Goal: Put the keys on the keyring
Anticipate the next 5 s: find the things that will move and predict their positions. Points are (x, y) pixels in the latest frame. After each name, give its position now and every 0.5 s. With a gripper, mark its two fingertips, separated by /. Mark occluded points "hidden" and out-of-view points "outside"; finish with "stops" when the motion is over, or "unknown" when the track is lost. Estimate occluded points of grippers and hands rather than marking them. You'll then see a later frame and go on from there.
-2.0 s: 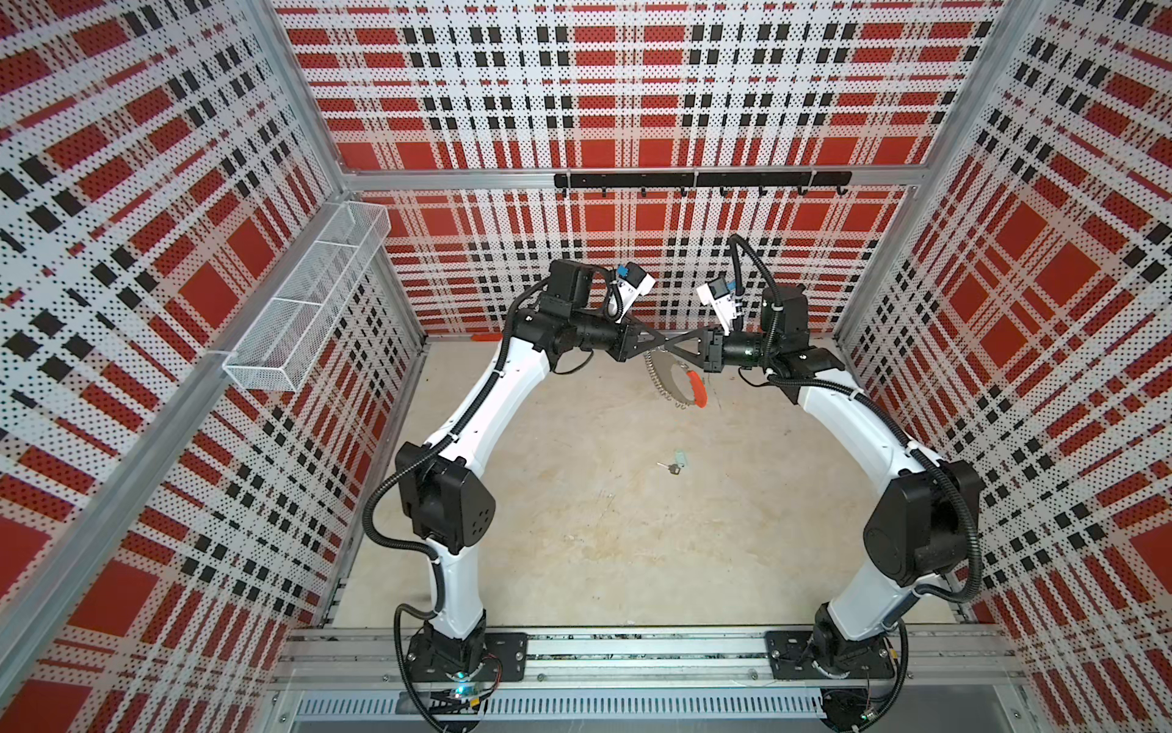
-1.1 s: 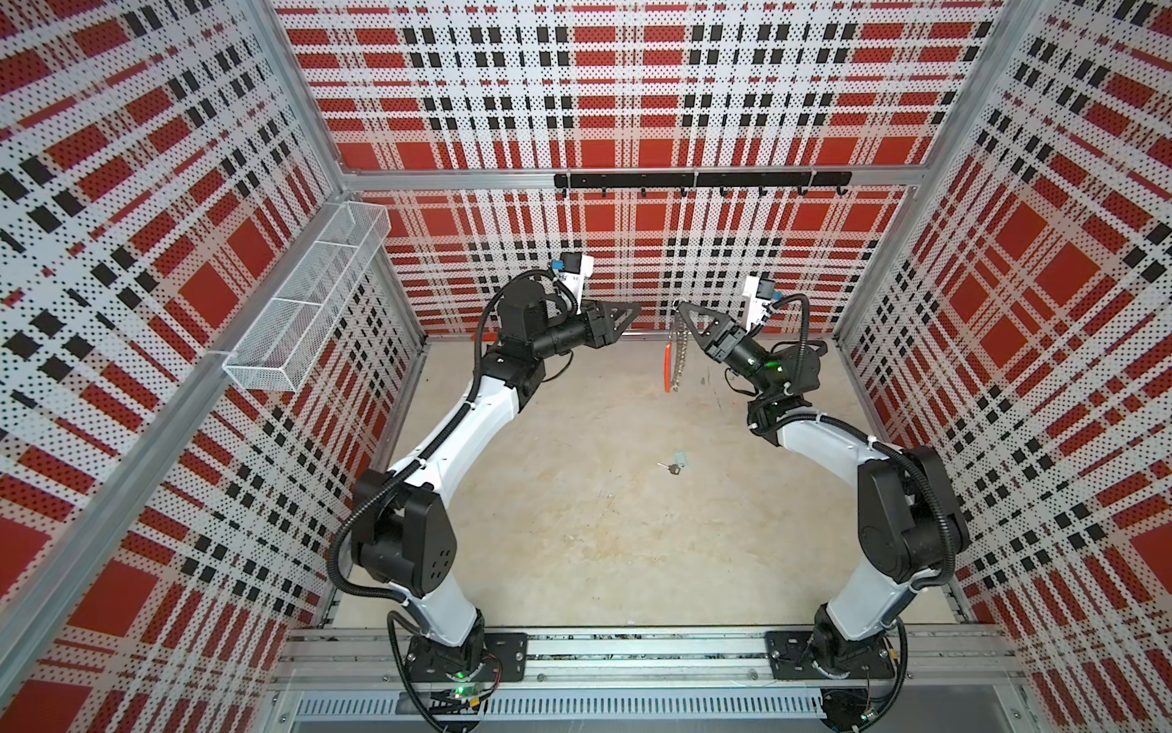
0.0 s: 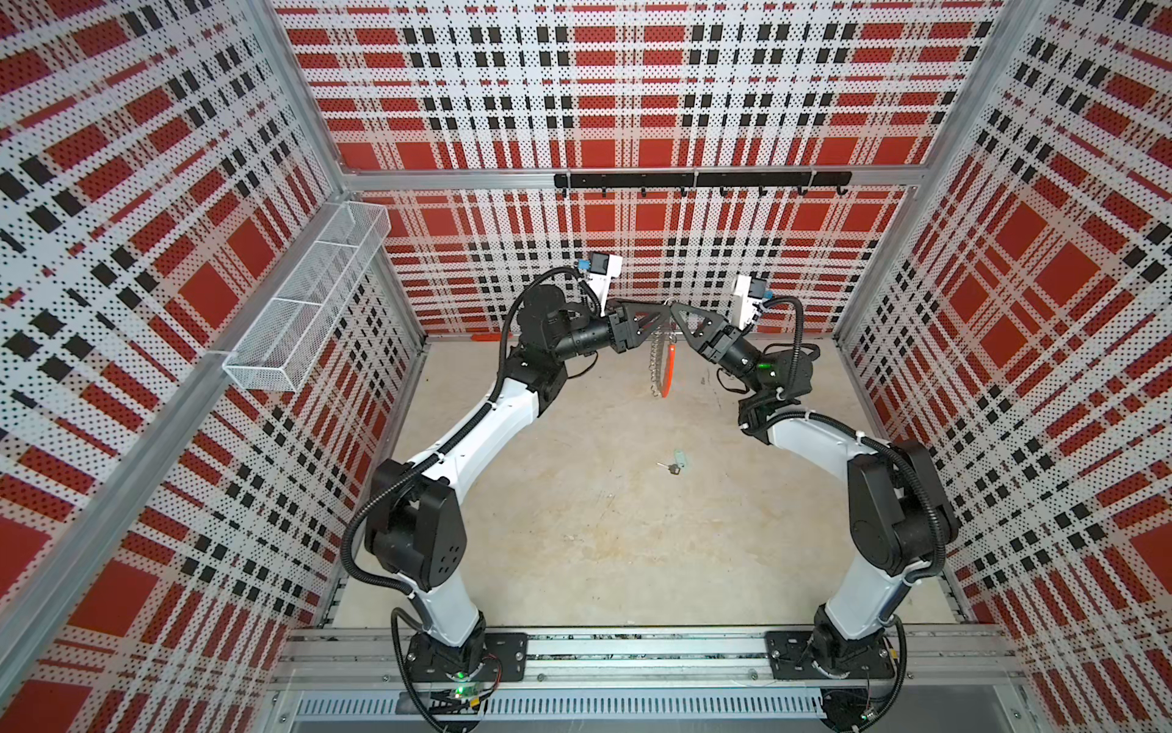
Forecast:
metal keyring holder with red handle: (663, 361) (665, 360) (668, 362) (672, 369) (678, 381) (672, 386) (671, 385) (669, 381) (668, 371) stops
robot's left gripper: (661, 307)/(669, 311) (666, 307)/(666, 307) (667, 310)/(667, 310) (668, 330)/(669, 330) (674, 346)/(674, 346) (674, 345)/(674, 346) (674, 345)/(674, 345) (669, 337)/(671, 337) (634, 314)/(640, 314) (662, 311)/(666, 312) (669, 308)/(671, 309)
robot's right gripper: (672, 306)/(671, 306) (670, 307)/(669, 307) (672, 312)/(671, 312) (689, 324)/(692, 322) (680, 340)/(682, 337) (678, 343)/(679, 340) (675, 343)/(675, 342) (673, 338)/(673, 338) (674, 318)/(674, 318) stops

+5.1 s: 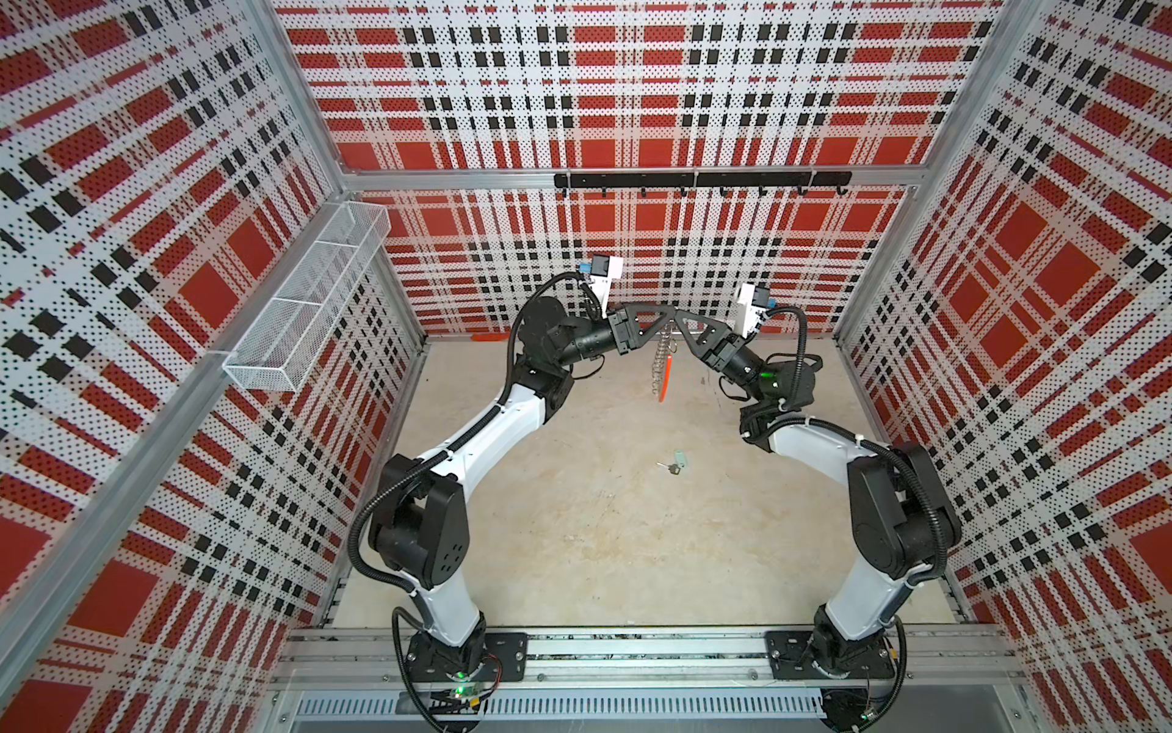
metal keyring holder with red handle: (663, 363) (670, 372) (641, 431) stops
robot's left gripper: (671, 310)/(674, 311) (673, 313)/(673, 313) (644, 313)/(644, 313) (587, 371)/(591, 370) (569, 423)/(573, 421) (565, 420)/(568, 417) (545, 422)/(549, 419) (549, 431)/(553, 429) stops
robot's right gripper: (675, 314)/(675, 314) (670, 315)/(669, 314) (687, 324)/(689, 323) (658, 373)/(665, 373) (640, 408)/(649, 408) (626, 440)/(635, 440) (600, 405)/(610, 399) (599, 420)/(607, 411) (596, 425)/(602, 418) stops

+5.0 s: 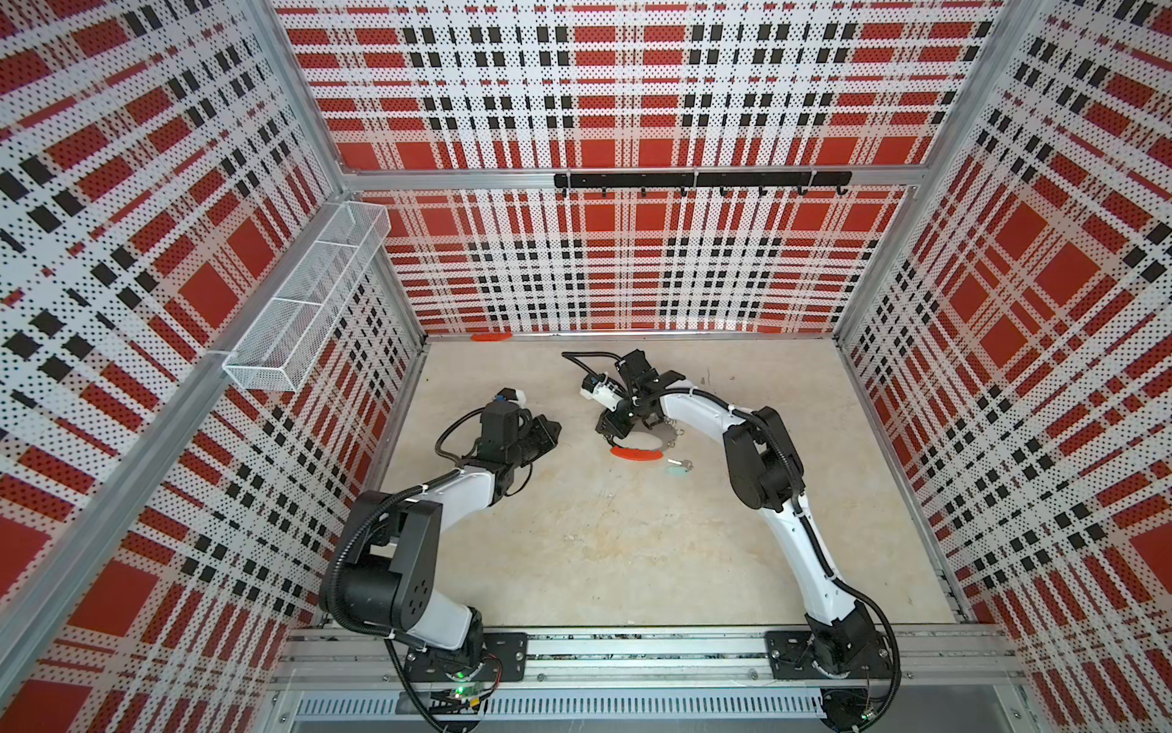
metal keyring holder with red handle: (639, 434) (639, 434) (621, 420) (663, 372) (659, 368) (659, 367) (645, 369) (622, 366) (635, 366) (640, 366) (635, 376)
robot's left gripper: (558, 429)/(560, 427) (559, 423)/(561, 422) (572, 381)/(577, 379) (608, 303)/(615, 303) (628, 310)/(633, 310) stops
robot's right gripper: (597, 431)/(600, 426) (598, 427)/(599, 426) (612, 379)/(612, 378) (643, 319)/(644, 319) (645, 310)/(645, 310) (640, 314)/(640, 313) stops

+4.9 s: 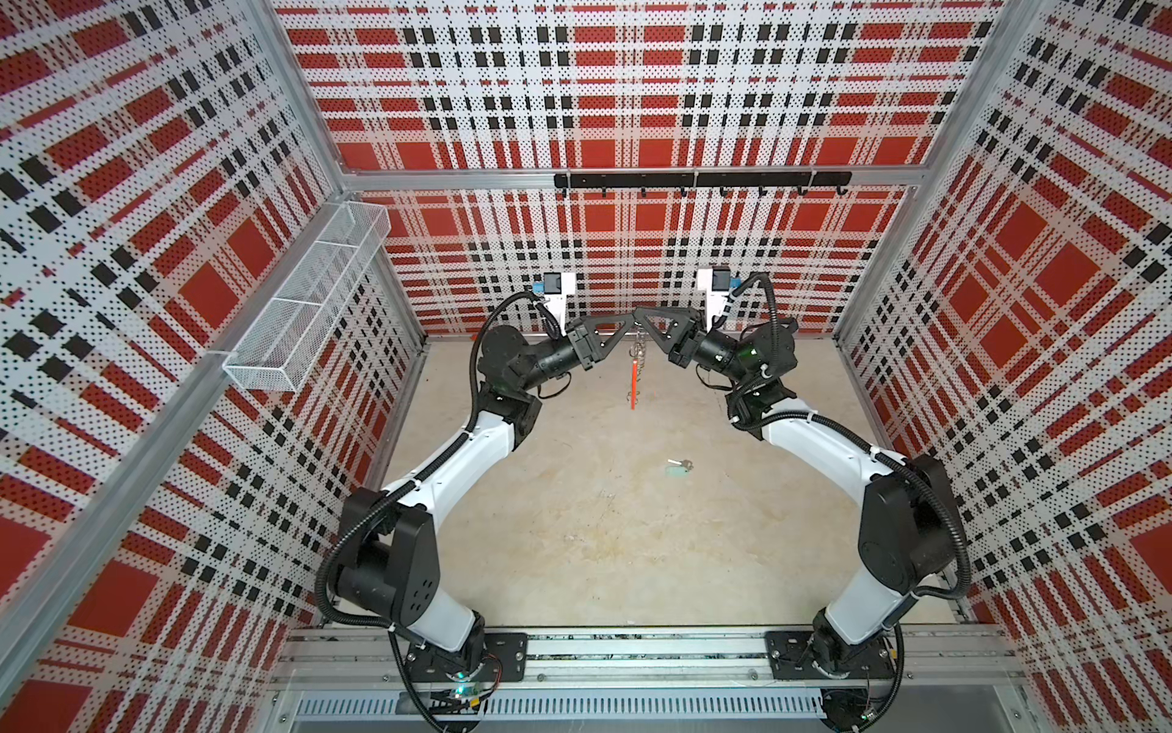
metal keyring holder with red handle: (637, 370) (628, 401) (603, 460) stops
robot's left gripper: (632, 318)/(632, 318) (629, 316)/(629, 316) (608, 334)/(608, 334) (569, 384)/(576, 381) (537, 423)/(543, 419) (552, 441)/(558, 436) stops
robot's right gripper: (634, 313)/(635, 312) (639, 317)/(641, 310) (660, 358)/(664, 357) (638, 400)/(644, 400) (607, 427)/(616, 425) (601, 424)/(607, 422) (607, 425)/(614, 423) (617, 413)/(626, 411) (624, 420)/(631, 418) stops

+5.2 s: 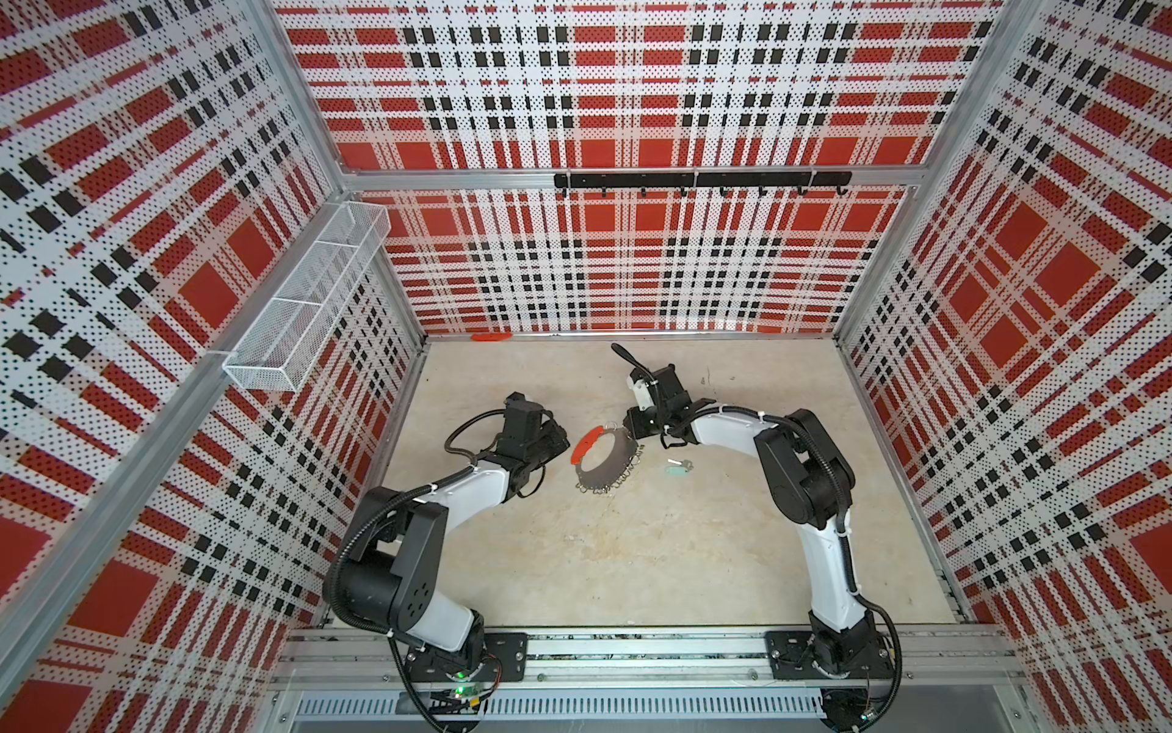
metal keyring holder with red handle: (606, 458) (606, 458) (612, 426) (619, 393) (628, 377) (643, 385) (656, 360) (657, 374) (641, 367) stops
robot's left gripper: (559, 437)/(565, 433) (559, 437)/(565, 433) (560, 415)/(565, 411) (539, 306)/(546, 300) (577, 313)/(588, 308) (605, 323)/(611, 322) (625, 313)/(629, 314) (638, 318)/(642, 320) stops
robot's right gripper: (624, 423)/(629, 422) (622, 424)/(628, 423) (625, 421)/(626, 421) (622, 345)/(623, 344) (657, 330)/(658, 330) (661, 334)/(661, 334) (663, 318)/(663, 318) stops

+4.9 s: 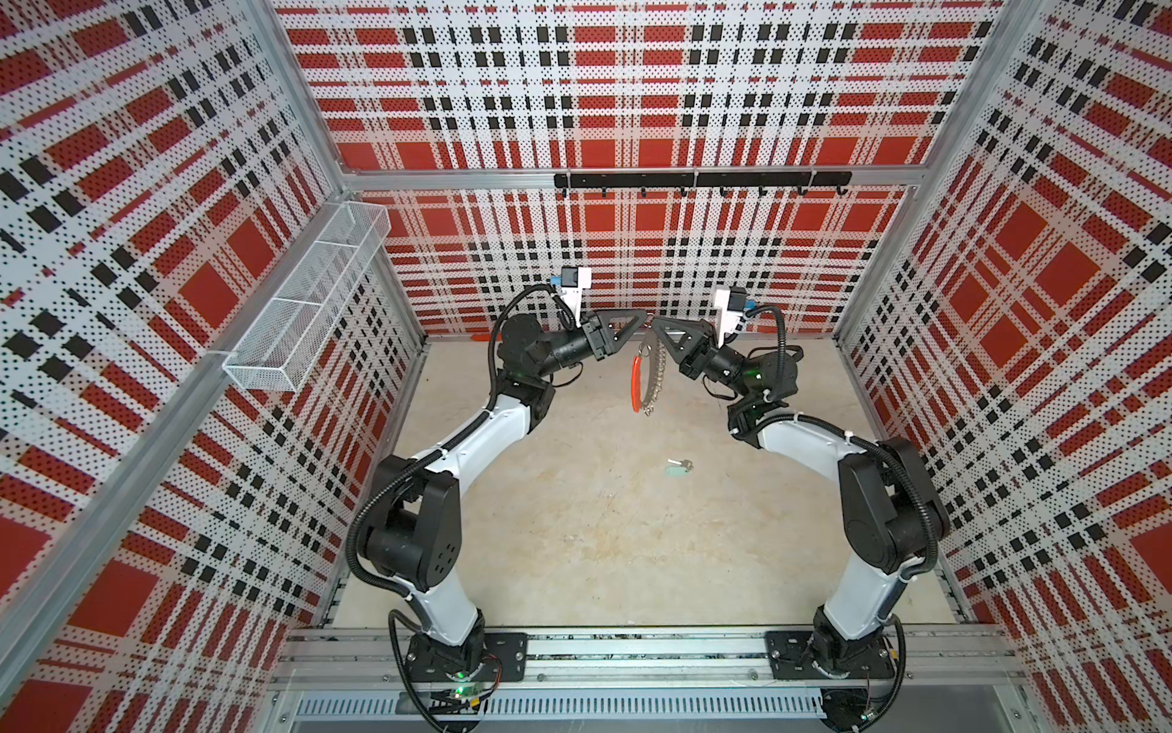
metal keyring holder with red handle: (646, 372) (646, 364) (650, 366) (642, 365) (630, 358) (620, 356) (612, 359) (613, 361) (615, 357) (635, 370) (634, 390)
robot's left gripper: (642, 313)/(645, 314) (647, 316)/(648, 316) (645, 318)/(645, 318) (639, 309)/(639, 309) (627, 310)/(627, 310) (611, 309)/(611, 309) (611, 309)/(611, 309) (612, 309)/(612, 309) (612, 310)/(612, 310) (598, 319)/(606, 321) (620, 333)/(627, 338)
robot's right gripper: (654, 321)/(654, 320) (653, 321)/(654, 321) (660, 326)/(661, 320) (666, 329)/(667, 325) (633, 327)/(634, 324) (644, 313)/(645, 310) (631, 307)/(631, 302) (624, 309)/(625, 303) (618, 310)/(618, 309) (635, 317)/(635, 316) (641, 344)/(641, 343)

